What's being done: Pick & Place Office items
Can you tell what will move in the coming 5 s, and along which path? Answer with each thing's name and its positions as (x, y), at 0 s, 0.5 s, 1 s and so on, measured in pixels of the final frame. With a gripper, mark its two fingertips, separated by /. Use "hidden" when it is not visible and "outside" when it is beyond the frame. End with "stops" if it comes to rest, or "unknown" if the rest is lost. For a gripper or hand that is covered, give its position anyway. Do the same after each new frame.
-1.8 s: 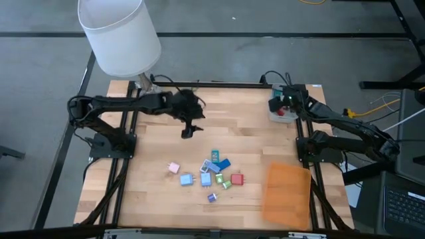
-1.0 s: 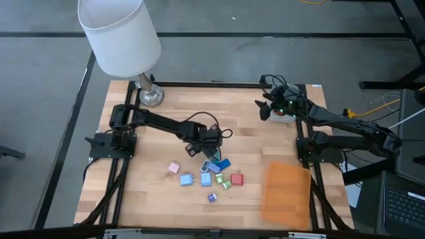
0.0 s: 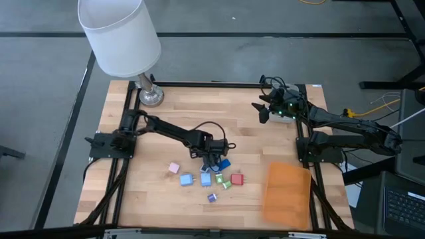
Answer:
teal charger: (215, 156) (215, 156) (216, 156) hidden hidden hidden (238, 95) (238, 95) (241, 99) (247, 98) (259, 94)
robot's left gripper: (219, 148)/(209, 151) (219, 151)/(209, 153) (214, 153)/(207, 155) (216, 149)/(211, 153) (224, 108)/(222, 113) (236, 93)/(235, 100) (228, 84)/(227, 90) (234, 93)/(233, 99) (236, 96)/(234, 102) (238, 94)/(237, 101) (234, 88)/(233, 96)
robot's right gripper: (252, 103)/(257, 97) (251, 104)/(257, 97) (251, 105)/(256, 98) (250, 106)/(255, 98) (249, 105)/(254, 99) (243, 103)/(248, 97) (239, 104)/(244, 97) (240, 101)/(244, 94) (240, 101)/(243, 96) (241, 100)/(242, 98) (256, 93)/(258, 91)

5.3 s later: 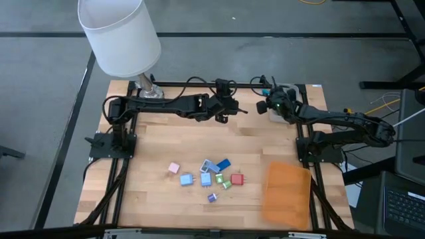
teal charger: (267, 92) hidden hidden hidden hidden hidden (276, 97) stops
dark blue charger: (223, 165) (223, 165) (223, 165) (223, 165) (223, 165) hidden hidden hidden hidden hidden (245, 121)
robot's left gripper: (232, 91)/(232, 99) (232, 92)/(232, 100) (233, 94)/(232, 102) (221, 121)/(219, 129) (225, 134)/(227, 145) (219, 146)/(225, 155) (219, 151)/(225, 160) (220, 157)/(226, 166) (218, 160)/(223, 169) (225, 146)/(228, 152) (243, 118)/(245, 123)
robot's right gripper: (267, 94)/(269, 93) (280, 97)/(282, 97) (275, 99)/(285, 97) (268, 97)/(280, 94) (258, 101)/(267, 97) (251, 110)/(258, 103) (250, 113)/(256, 106) (250, 113)/(256, 105) (250, 113)/(256, 106) (245, 109)/(251, 100) (254, 100)/(260, 90)

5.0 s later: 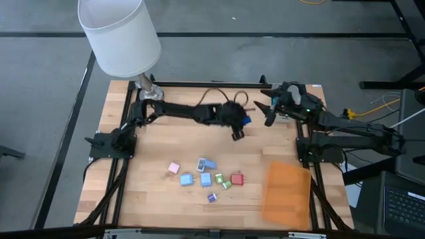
dark blue charger: (245, 121) (252, 110) (260, 99) (265, 89) (264, 85) (266, 90) (268, 95) (269, 94) (270, 93) (280, 86) (284, 85)
robot's left gripper: (243, 118)/(245, 123) (251, 94)/(252, 100) (263, 88)/(263, 94) (266, 92)/(266, 97) (263, 79)/(263, 86) (264, 85)/(263, 91) (268, 89)/(267, 96) (268, 88)/(267, 95) (268, 88)/(267, 95) (261, 94)/(260, 103) (248, 111)/(249, 121)
robot's right gripper: (254, 100)/(260, 90) (271, 88)/(280, 80) (270, 89)/(278, 80) (270, 90)/(278, 81) (271, 89)/(280, 82) (268, 93)/(276, 84) (267, 96)/(273, 87) (268, 95)/(271, 90) (268, 94)/(270, 91) (278, 86)/(280, 84) (283, 85)/(285, 84)

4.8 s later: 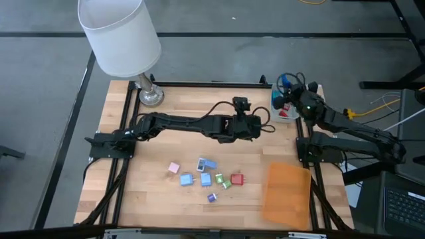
dark blue charger: (286, 82) (282, 89) (284, 90) (287, 92) hidden hidden (284, 111) (284, 111) hidden hidden hidden
light blue charger: (210, 164) (210, 164) (210, 164) (210, 164) (210, 164) (210, 164) (210, 164) (210, 164) (215, 168) stops
robot's left gripper: (250, 104)/(251, 114) (254, 117)/(255, 127) (249, 124)/(250, 135) (212, 125)/(216, 135) (212, 125)/(215, 135) (212, 130)/(215, 139) (196, 138)/(201, 145) (202, 150)/(207, 157) (210, 150)/(215, 157) (198, 155)/(206, 161) (199, 160)/(209, 165)
robot's right gripper: (283, 83)/(286, 82) (280, 90)/(282, 89) (282, 91)/(284, 90) (284, 93)/(286, 92) (286, 96)/(289, 95) (276, 98)/(283, 96) (268, 99)/(275, 96) (264, 99)/(269, 96) (264, 99)/(269, 96) (263, 100)/(269, 96) (260, 104)/(265, 99)

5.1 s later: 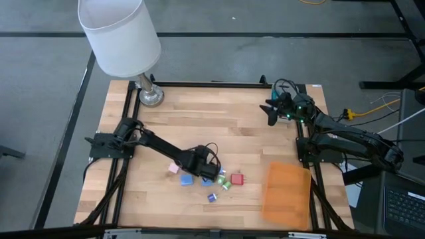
light blue charger with white face: hidden hidden hidden hidden (232, 132) (233, 134) (234, 137) (235, 137) (236, 138) (240, 133) (248, 119)
robot's left gripper: (199, 160)/(209, 165) (194, 163)/(202, 167) (201, 158)/(205, 162) (232, 138)/(233, 144) (235, 132)/(234, 136) (238, 132)/(236, 136) (239, 136)/(237, 139) (239, 136)/(237, 140) (239, 136)/(237, 140) (239, 137)/(236, 143) (236, 130)/(233, 137)
robot's right gripper: (260, 106)/(264, 101) (258, 110)/(262, 104) (258, 110)/(262, 104) (256, 117)/(257, 109) (254, 128)/(253, 118) (248, 133)/(246, 123) (243, 139)/(240, 129) (239, 143)/(236, 132) (238, 140)/(236, 134) (238, 139)/(237, 136) (238, 135)/(238, 133)

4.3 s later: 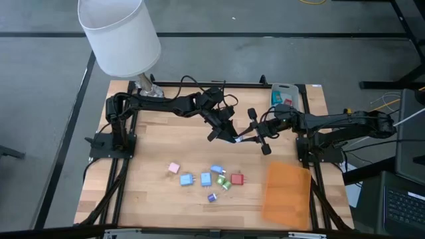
light blue charger with white face: (236, 138) (245, 125) (253, 111) (262, 98) hidden hidden hidden hidden hidden hidden hidden
robot's left gripper: (238, 138)/(236, 142) (237, 134)/(234, 141) (228, 117)/(227, 125) (227, 115)/(227, 123) (227, 121)/(226, 129) (227, 122)/(226, 130) (230, 125)/(229, 135) (226, 123)/(227, 133) (190, 130)/(192, 139) (188, 147)/(189, 155) (187, 159)/(188, 170)
robot's right gripper: (238, 140)/(237, 136) (238, 139)/(237, 136) (241, 114)/(242, 112) (258, 97)/(260, 95) (274, 90)/(276, 90) (274, 93)/(281, 92) (252, 95)/(260, 90) (245, 115)/(246, 104) (245, 119)/(245, 109) stops

